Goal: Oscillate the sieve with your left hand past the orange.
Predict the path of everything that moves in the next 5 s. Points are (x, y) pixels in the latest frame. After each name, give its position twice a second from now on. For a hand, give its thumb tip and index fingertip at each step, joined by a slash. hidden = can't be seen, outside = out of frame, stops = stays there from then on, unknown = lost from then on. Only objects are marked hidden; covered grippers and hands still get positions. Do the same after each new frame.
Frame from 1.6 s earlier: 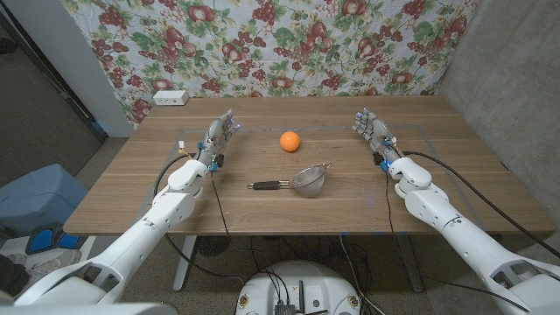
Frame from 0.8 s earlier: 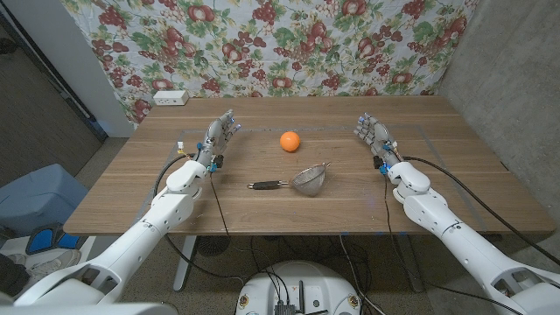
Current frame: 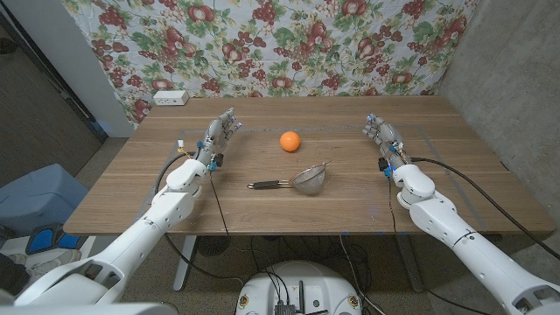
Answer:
right hand: (372, 114)/(367, 118) (371, 114)/(368, 119) (369, 114)/(368, 119) (367, 117)/(367, 121) (365, 120)/(367, 124) (364, 123)/(367, 127) (364, 126)/(368, 129) (364, 128)/(368, 132) (364, 131)/(368, 134) (362, 134)/(367, 136) (360, 136)/(365, 137)

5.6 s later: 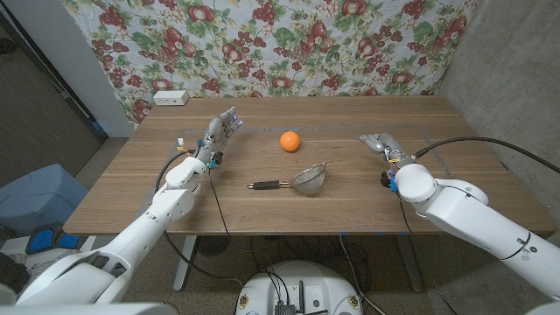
right hand: (358, 138)/(363, 139) (355, 141)/(360, 141) (353, 144)/(357, 144) (350, 147)/(354, 146) (345, 150)/(350, 150) (341, 153)/(347, 153) (337, 154)/(342, 155) (333, 153)/(339, 154) (330, 152)/(336, 153) (325, 155)/(333, 155) (323, 158)/(331, 157)

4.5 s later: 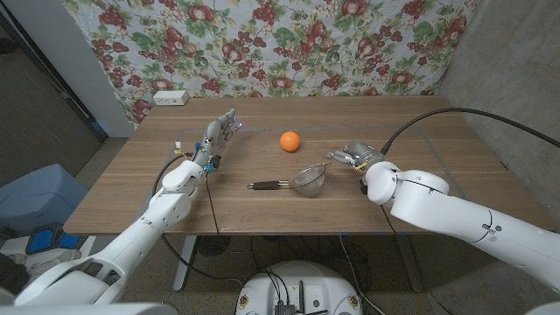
metal sieve with black handle: (297, 181) (297, 181) (297, 181) (297, 181) (299, 182) (304, 185) (313, 189) (314, 183) (317, 176) (319, 171) (320, 167)
left hand: (234, 109)/(235, 119) (234, 110)/(235, 119) (234, 110)/(235, 120) (234, 110)/(235, 120) (233, 111)/(235, 120) (233, 111)/(235, 121) (233, 111)/(235, 121) (234, 111)/(236, 121) (238, 112)/(239, 121) (244, 113)/(245, 122) (251, 115)/(251, 123)
right hand: (325, 155)/(333, 155) (323, 158)/(331, 157) (321, 160)/(329, 160) (321, 163)/(329, 162) (323, 166)/(331, 162) (328, 167)/(333, 162) (330, 165)/(334, 160) (333, 159)/(336, 155) (336, 153)/(339, 148) (338, 149)/(340, 144) (340, 145)/(342, 140)

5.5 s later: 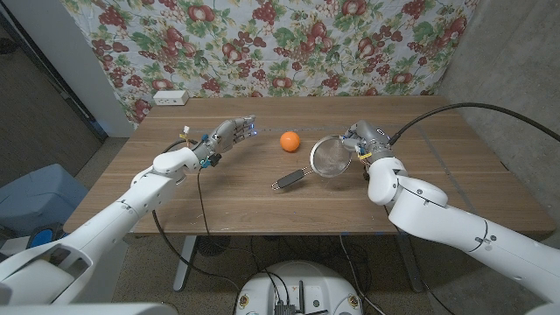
metal sieve with black handle: (318, 163) (318, 160) (317, 156) (316, 152) (315, 149) (313, 147) (312, 145) (310, 143) (309, 140) (307, 138) (306, 135)
left hand: (255, 116)/(255, 124) (259, 120)/(259, 127) (264, 124)/(264, 130) (268, 126)/(267, 131) (270, 128)/(267, 133) (271, 130)/(268, 134) (274, 131)/(270, 136) (276, 134)/(272, 137) (279, 137)/(275, 138) (281, 138)/(278, 139) (283, 139)/(280, 140)
right hand: (341, 142)/(342, 136) (340, 139)/(341, 134) (340, 135)/(340, 131) (338, 131)/(338, 126) (337, 127)/(337, 122) (335, 124)/(335, 120) (333, 122)/(333, 118) (331, 119)/(331, 115) (330, 117)/(330, 113) (329, 114)/(329, 110) (328, 111)/(328, 107)

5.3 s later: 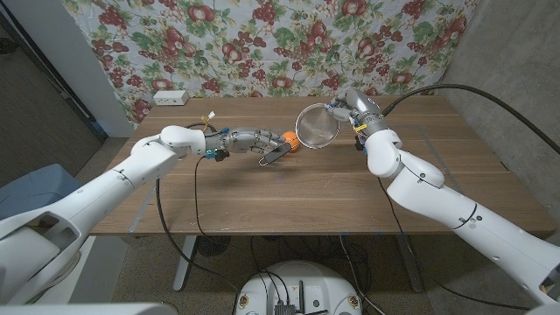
metal sieve with black handle: (305, 134) (303, 131) (302, 130) (301, 129) (301, 129) (301, 129) (301, 129) (301, 129) (300, 127) (298, 123) (295, 120)
right hand: (327, 109)/(327, 105) (326, 108)/(326, 103) (324, 107)/(324, 101) (323, 106)/(323, 100) (322, 105)/(322, 100) (323, 105)/(323, 100) (326, 103)/(328, 96) (329, 101)/(333, 92) (334, 98)/(338, 89) (340, 94)/(343, 87) (347, 93)/(350, 87)

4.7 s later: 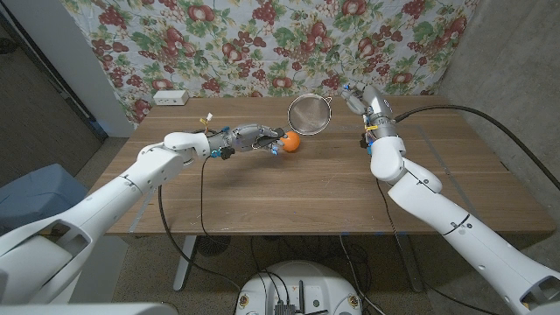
metal sieve with black handle: (297, 122) (294, 119) (290, 115) (288, 112) (283, 109) (279, 106) (274, 104) (267, 105) (260, 110) (255, 116) (253, 121)
left hand: (279, 135)/(286, 136) (277, 133)/(285, 134) (274, 131)/(283, 132) (272, 129)/(281, 129) (270, 127)/(279, 127) (267, 126)/(276, 125) (263, 125)/(272, 123) (258, 125)/(267, 123) (254, 129)/(262, 126) (250, 133)/(258, 130) (248, 136)/(255, 134)
right hand: (342, 93)/(345, 86) (351, 93)/(353, 89) (358, 97)/(360, 93) (360, 100)/(359, 96) (362, 103)/(359, 99) (364, 107)/(361, 101) (366, 108)/(362, 102) (368, 108)/(363, 103) stops

